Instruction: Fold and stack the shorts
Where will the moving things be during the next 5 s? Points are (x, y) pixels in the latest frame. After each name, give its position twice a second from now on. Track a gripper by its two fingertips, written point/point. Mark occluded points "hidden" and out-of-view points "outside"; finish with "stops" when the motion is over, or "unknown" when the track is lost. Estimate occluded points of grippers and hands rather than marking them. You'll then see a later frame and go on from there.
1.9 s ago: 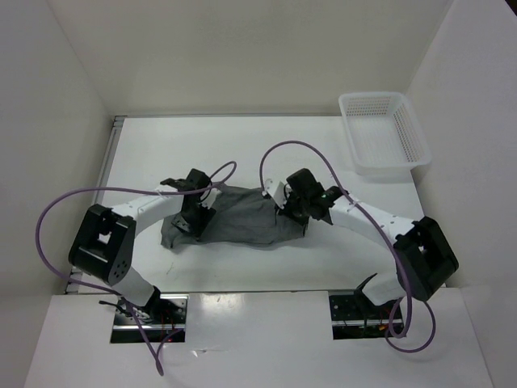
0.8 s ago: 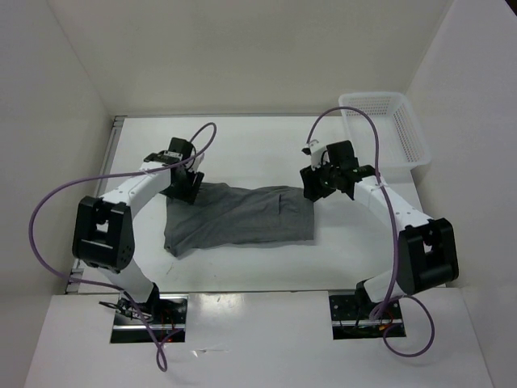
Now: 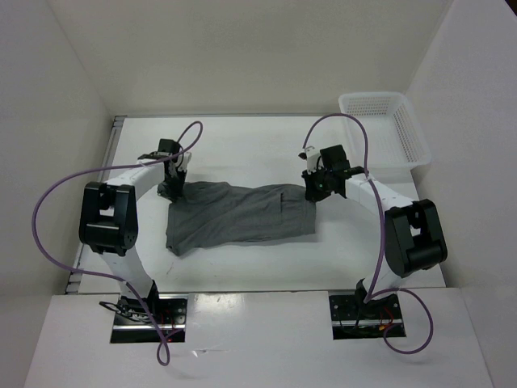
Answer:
grey shorts: (238, 214) (241, 205) (239, 201) (238, 198) (238, 197) (238, 196) (258, 195) (275, 191) (293, 185) (282, 183) (264, 183)
robot's left gripper: (175, 200)/(175, 200) (173, 175)/(173, 175) (171, 173)/(171, 173) (164, 161)/(181, 163) (239, 178)/(253, 186) (248, 200)/(260, 207) (249, 193)/(262, 201) (237, 183)/(251, 190) (220, 178)/(236, 184) (242, 184)/(245, 185) (245, 184)/(246, 184)
robot's right gripper: (307, 197)/(307, 197) (317, 195)/(317, 195) (314, 193)/(315, 193) (304, 194)/(322, 191) (297, 193)/(311, 194) (299, 192)/(299, 192) (318, 178)/(318, 178) (336, 175)/(336, 175) (357, 168)/(357, 168) (315, 151)/(315, 151) (257, 170)/(257, 170)

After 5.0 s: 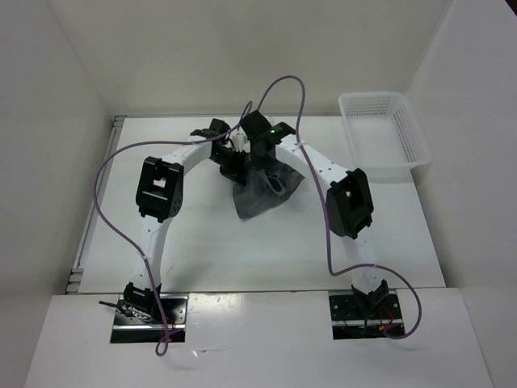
grey shorts: (264, 183) (257, 183) (253, 182) (254, 180) (255, 178) (255, 177) (255, 177) (250, 175) stops
robot's left gripper: (245, 184)/(246, 184) (225, 175)/(232, 175) (200, 161)/(212, 161) (212, 174)/(225, 176) (217, 183)/(229, 185) (223, 182)/(223, 182) (224, 180)/(224, 180) (228, 158)/(228, 158) (222, 162)/(227, 163) (201, 149)/(215, 150) (223, 200)/(236, 199)
robot's right gripper: (261, 168)/(261, 168) (235, 173)/(246, 172) (229, 171)/(240, 163) (244, 187)/(250, 175) (241, 195)/(247, 183) (246, 189)/(250, 183) (248, 183)/(248, 183) (242, 187)/(242, 187) (231, 204)/(234, 197) (229, 194)/(237, 181) (275, 191)/(287, 183)

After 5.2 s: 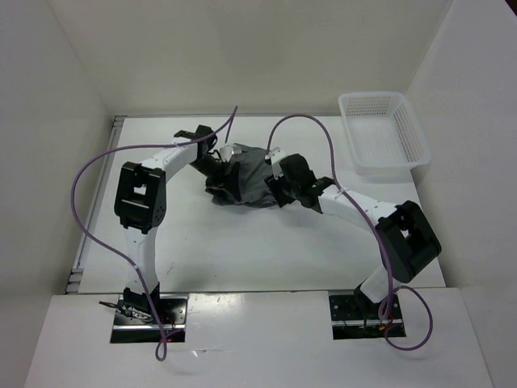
grey shorts: (250, 176) (250, 176) (250, 174) (250, 174) (251, 176) (254, 179) (255, 179) (255, 180) (251, 184) (250, 188) (250, 188)
robot's left gripper: (228, 201)/(241, 200) (240, 201)/(242, 200) (236, 194)/(238, 193) (236, 190)/(238, 190) (210, 186)/(210, 186) (216, 185)/(225, 183) (228, 187)/(240, 188) (238, 189)/(238, 189) (225, 184)/(225, 184) (223, 203)/(224, 203) (207, 181)/(216, 178)
robot's right gripper: (275, 197)/(286, 189) (274, 201)/(288, 191) (273, 202)/(288, 193) (273, 192)/(274, 191) (282, 191)/(282, 191) (284, 195)/(284, 194) (284, 196)/(284, 195) (285, 198)/(285, 198) (281, 198)/(282, 198) (280, 212)/(287, 202) (266, 189)/(266, 189)

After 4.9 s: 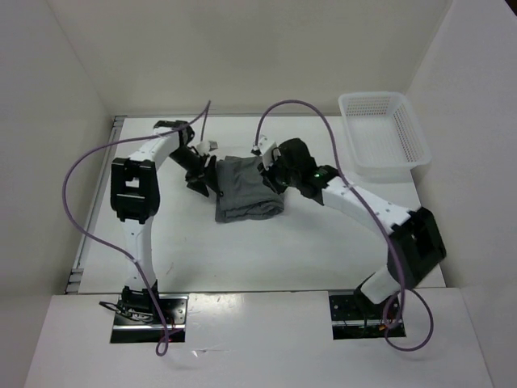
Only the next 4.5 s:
robot's left gripper: (210, 196)/(219, 193) (230, 164)/(239, 164) (219, 174)/(228, 174) (225, 159)/(234, 161) (227, 207)/(236, 207) (221, 211)/(231, 213) (179, 158)/(197, 164) (152, 201)/(175, 203) (144, 198)/(168, 199) (143, 198)/(168, 199)
robot's right gripper: (264, 182)/(266, 181) (269, 201)/(269, 201) (271, 205)/(271, 205) (268, 170)/(268, 170) (273, 174)/(273, 174) (275, 167)/(275, 167) (321, 123)/(349, 113) (355, 181)/(387, 175) (366, 179)/(400, 179) (369, 179)/(403, 179)

